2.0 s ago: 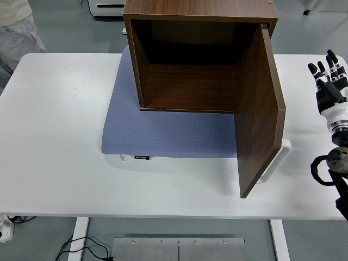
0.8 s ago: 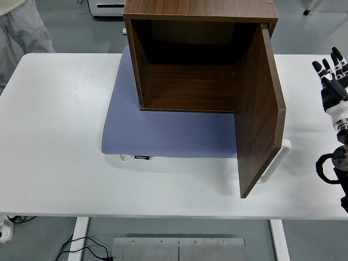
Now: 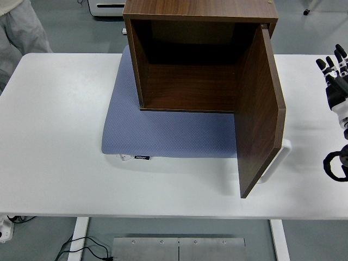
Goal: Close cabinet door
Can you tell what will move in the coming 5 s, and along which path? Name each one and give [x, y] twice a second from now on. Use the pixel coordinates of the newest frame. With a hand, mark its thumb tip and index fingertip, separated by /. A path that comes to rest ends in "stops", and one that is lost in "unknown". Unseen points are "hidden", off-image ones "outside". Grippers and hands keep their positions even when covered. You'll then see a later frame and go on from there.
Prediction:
wooden cabinet door with white handle: [259, 110] [259, 110] [259, 110] [259, 110] [259, 110] [259, 110] [259, 110] [255, 110] [240, 106] [225, 99] [211, 93]
black and white robot hand: [327, 76]/[338, 45] [332, 76]/[342, 44] outside outside [330, 118]/[339, 81] [313, 137]/[320, 96] [289, 161]/[292, 115] [263, 177]/[269, 133] [240, 180]/[242, 132] [221, 176]/[216, 124] [199, 176]/[192, 124]

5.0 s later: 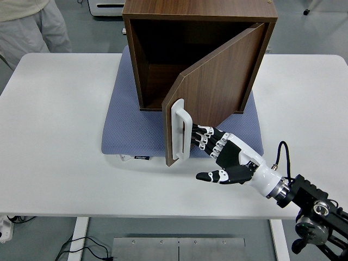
wooden cabinet door with white handle: [210, 92] [204, 86] [201, 81] [199, 73] [198, 67] [198, 65] stops
black and white robot hand: [197, 176]/[190, 125] [191, 155]/[182, 108] [179, 150]/[171, 102] [175, 126]/[172, 87] [171, 114]/[172, 77] [177, 100]/[179, 70] [172, 105]/[174, 70] [169, 122]/[165, 81] [198, 128]/[192, 86] [237, 131]/[235, 92] [281, 118]/[287, 82]

